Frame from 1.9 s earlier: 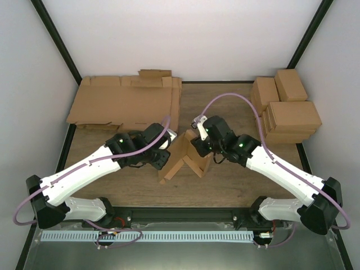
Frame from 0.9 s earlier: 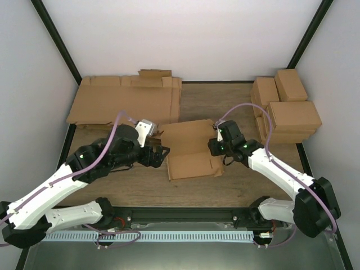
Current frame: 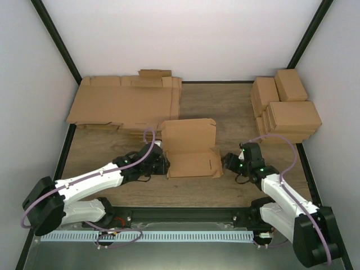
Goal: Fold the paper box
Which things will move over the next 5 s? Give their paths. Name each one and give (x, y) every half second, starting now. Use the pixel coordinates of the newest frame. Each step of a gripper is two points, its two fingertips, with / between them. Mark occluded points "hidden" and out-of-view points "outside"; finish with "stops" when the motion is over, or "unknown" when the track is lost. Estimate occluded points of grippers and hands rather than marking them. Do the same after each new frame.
brown cardboard box: (190, 148) (188, 148) (187, 148) (186, 148) (186, 148) (186, 148) (183, 147) (182, 147) (183, 146) (187, 144) (190, 142)
robot's left gripper: (160, 164)/(170, 164) (164, 163)/(168, 163) (166, 165)/(166, 165) (167, 165)/(168, 165) (163, 162)/(166, 162) (155, 163)/(162, 162) (158, 163)/(159, 163) (159, 164)/(160, 164) (160, 162)/(161, 162) (164, 158)/(164, 158) (164, 159)/(165, 159)
robot's right gripper: (222, 159)/(233, 164) (213, 164)/(220, 168) (210, 165)/(216, 169) (209, 163)/(214, 166) (213, 160)/(221, 164) (213, 161)/(221, 165) (212, 164)/(220, 169) (209, 164)/(214, 168) (204, 159)/(207, 161) (202, 162)/(209, 164) (200, 161)/(208, 162)

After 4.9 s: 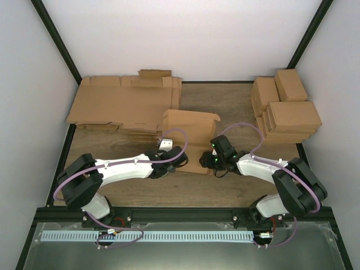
brown cardboard box: (190, 142) (190, 145) (190, 146) (190, 145) (190, 144) (178, 142) stops
robot's left gripper: (164, 159)/(165, 159) (167, 161)/(167, 161) (168, 163)/(169, 163) (170, 162)/(171, 162) (165, 161)/(166, 161) (154, 160)/(155, 160) (152, 160)/(153, 160) (156, 161)/(157, 161) stops
robot's right gripper: (200, 161)/(208, 162) (198, 162)/(211, 163) (202, 164)/(213, 166) (204, 162)/(216, 163) (207, 164)/(222, 167) (208, 163)/(223, 167) (213, 159)/(220, 162) (210, 161)/(212, 163) stops

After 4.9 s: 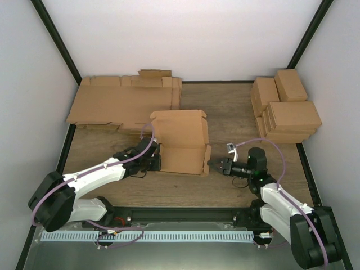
robot's left gripper: (159, 162)/(159, 162) (160, 162)/(161, 162) (161, 163)/(161, 163) (160, 164)/(161, 164) (155, 162)/(162, 161) (151, 163)/(163, 161) (155, 164)/(162, 163) (158, 162)/(161, 162) (157, 161)/(163, 161) (150, 158)/(163, 156) (144, 161)/(164, 157)
robot's right gripper: (208, 163)/(210, 163) (205, 162)/(207, 163) (203, 166)/(206, 167) (200, 166)/(204, 166) (201, 163)/(203, 163) (202, 162)/(207, 161) (200, 158)/(207, 157) (200, 152)/(201, 151) (197, 150)/(206, 148) (198, 157)/(209, 154) (193, 157)/(212, 152)

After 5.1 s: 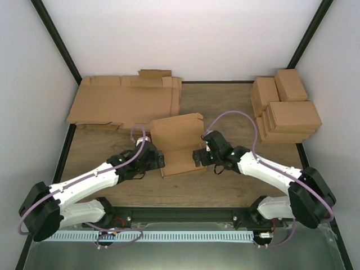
brown cardboard box: (179, 145) (179, 145) (179, 145) (179, 145) (179, 145) (178, 145) (180, 144) (188, 141) (194, 144) (195, 149) (197, 145)
robot's left gripper: (144, 161)/(164, 157) (136, 153)/(154, 147) (134, 140)/(149, 136) (144, 133)/(153, 132) (149, 134)/(155, 134) (148, 135)/(157, 134) (154, 132)/(154, 132) (162, 128)/(162, 128) (173, 125)/(173, 125) (174, 135)/(174, 135) (176, 140)/(177, 140)
robot's right gripper: (193, 156)/(212, 152) (200, 144)/(218, 143) (207, 124)/(220, 124) (202, 122)/(210, 121) (198, 122)/(203, 121) (198, 124)/(200, 123) (199, 124)/(199, 124) (208, 121)/(208, 121) (218, 128)/(218, 128) (217, 137)/(217, 137) (219, 141)/(219, 141)

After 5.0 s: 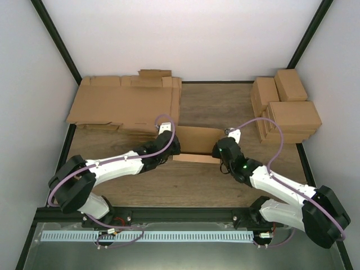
brown cardboard box: (197, 145) (195, 150) (190, 160) (193, 166) (193, 168) (191, 167) (190, 164) (192, 154) (192, 153) stops
robot's left gripper: (176, 140)/(177, 140) (167, 144)/(185, 144) (169, 134)/(185, 144) (181, 146)/(185, 150) (188, 154)/(188, 154) (183, 151)/(184, 151) (188, 144)/(188, 145) (194, 133)/(195, 137) (181, 113)/(197, 131) (156, 143)/(169, 146) (162, 143)/(172, 144)
robot's right gripper: (219, 141)/(219, 141) (215, 144)/(215, 144) (207, 146)/(208, 146) (206, 147)/(207, 147) (204, 155)/(215, 154) (202, 161)/(215, 161) (202, 160)/(215, 161) (212, 149)/(224, 152) (210, 140)/(224, 137) (210, 134)/(219, 131) (211, 133)/(216, 131)

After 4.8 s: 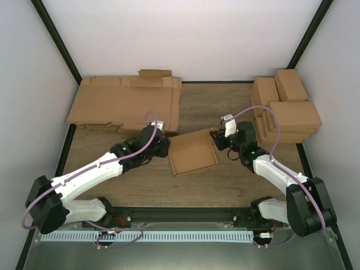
robot's left gripper: (160, 141)/(170, 142) (166, 143)/(171, 144) (167, 143)/(167, 143) (166, 143)/(167, 143) (167, 143)/(168, 143) (168, 142)/(170, 142) (170, 144)/(171, 144) (164, 150)/(179, 148) (153, 142)/(172, 142) (174, 132)/(189, 139) (180, 132)/(191, 146)
robot's right gripper: (211, 133)/(216, 130) (211, 134)/(215, 132) (209, 133)/(211, 132) (209, 137)/(209, 137) (209, 142)/(209, 142) (210, 139)/(211, 139) (212, 140)/(212, 140) (215, 144)/(215, 144) (213, 145)/(213, 145) stops

